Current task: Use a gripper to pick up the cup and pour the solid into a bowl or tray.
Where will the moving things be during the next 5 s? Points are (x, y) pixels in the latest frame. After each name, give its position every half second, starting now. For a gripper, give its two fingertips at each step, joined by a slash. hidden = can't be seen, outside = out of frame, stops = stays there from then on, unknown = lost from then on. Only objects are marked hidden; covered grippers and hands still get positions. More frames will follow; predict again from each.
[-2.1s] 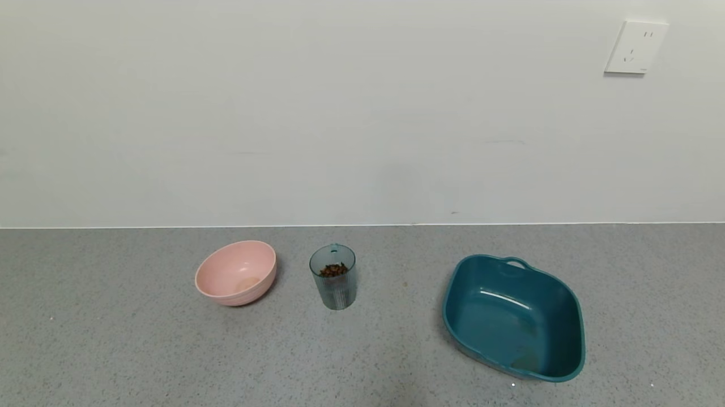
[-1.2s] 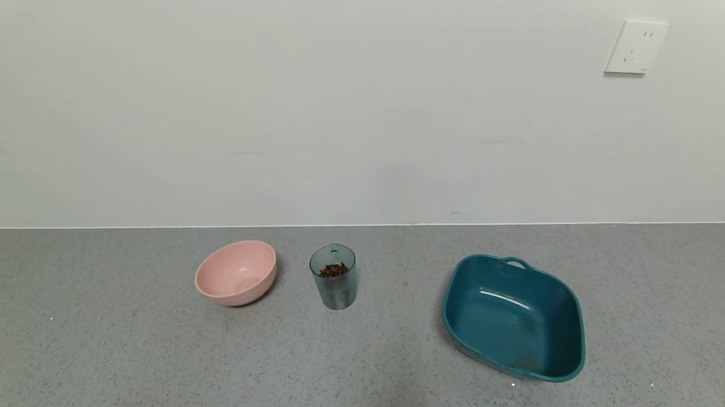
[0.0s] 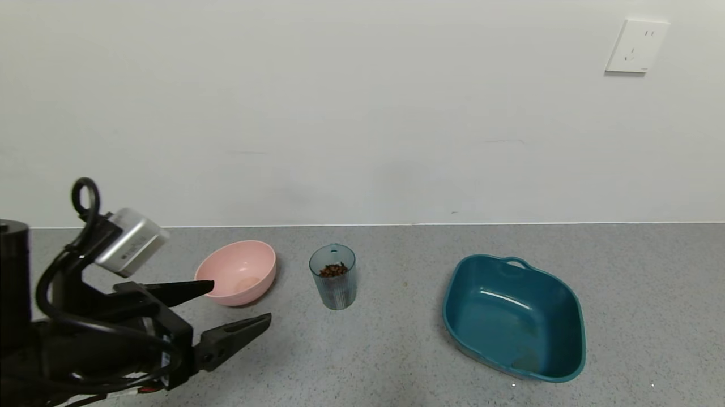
robot's left gripper: (203, 283)/(259, 313) (252, 304)/(303, 332) (283, 309)/(330, 334) (295, 310)/(343, 329) (305, 292)/(352, 304) (311, 298)/(358, 308) (312, 297)/(359, 307) (315, 286)/(361, 294) (313, 279)/(359, 286) (313, 276)/(358, 281) (319, 277)/(353, 281)

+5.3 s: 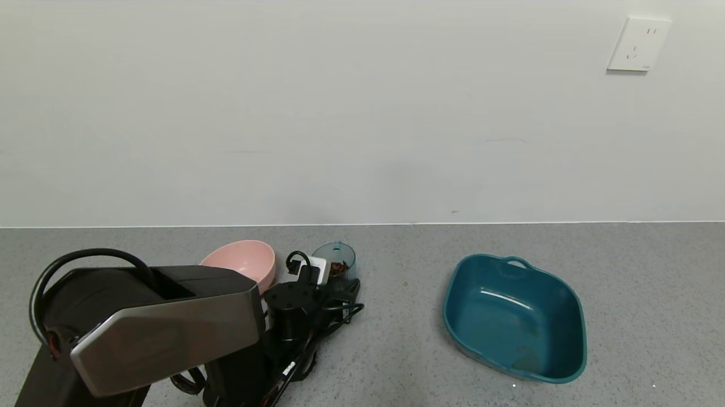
translucent blue-grey cup: (335, 274) (336, 272) (340, 261) (363, 225) (397, 216) (422, 221) (446, 230) (457, 242) (461, 249) (456, 255) (452, 257)
brown coffee beans: (336, 278) (337, 276) (340, 266) (361, 231) (393, 222) (418, 228) (441, 235) (451, 247) (457, 253) (455, 260) (455, 263)
robot's left gripper: (319, 277)/(352, 281) (319, 274)/(352, 279) (319, 259)/(353, 268) (338, 224)/(373, 238) (367, 203)/(398, 228) (388, 207)/(412, 238) (412, 214)/(431, 250) (428, 219)/(439, 258) (433, 219)/(437, 258) (440, 226)/(440, 266) (441, 228)/(436, 266)

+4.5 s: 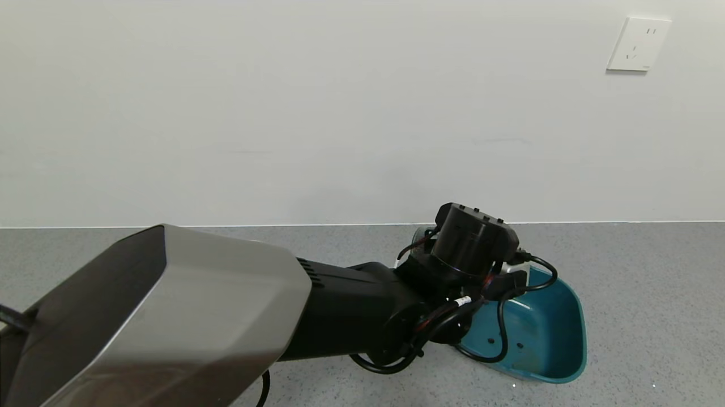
translucent blue-grey cup: (455, 256) (452, 257) (453, 254) (455, 258) (455, 261) (456, 262) (457, 265) (457, 268) (457, 265) (463, 249) (462, 234)
brown coffee beans: (455, 260) (456, 264) (461, 268) (470, 285) (480, 306) (488, 322) (492, 331) stops
robot's left gripper: (441, 226)/(439, 266) (441, 227)/(435, 266) (445, 226)/(435, 264) (450, 231)/(436, 269) (449, 232)/(435, 270) (448, 233)/(434, 270) (451, 235)/(435, 272) (451, 238)/(435, 275) (451, 233)/(437, 271) (454, 225)/(446, 263) (449, 213)/(454, 252)

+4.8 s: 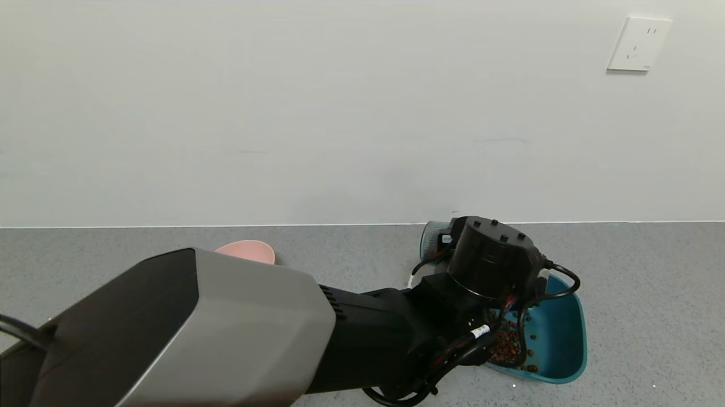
translucent blue-grey cup: (466, 243) (456, 223) (433, 230) (408, 234) (389, 229) (384, 226) (383, 239) (381, 251) (380, 260) stops
robot's left gripper: (452, 222)/(451, 261) (436, 202)/(450, 238) (403, 212)/(429, 241) (371, 232)/(403, 255) (361, 221)/(400, 234) (357, 228)/(393, 239) (356, 241)/(390, 250) (360, 248)/(392, 256) (363, 259)/(394, 268) (362, 262)/(398, 273) (360, 261)/(400, 275)

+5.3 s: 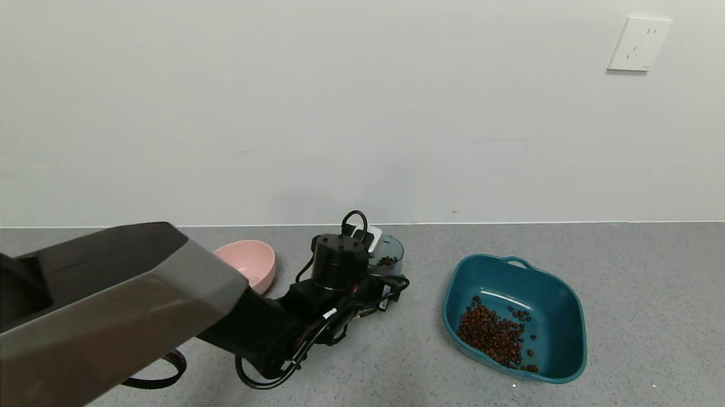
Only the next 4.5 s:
robot's left gripper: (354, 259)/(397, 275) (320, 225)/(373, 246) (254, 190)/(319, 218) (123, 187)/(208, 216) outside/(69, 253) outside outside outside outside outside

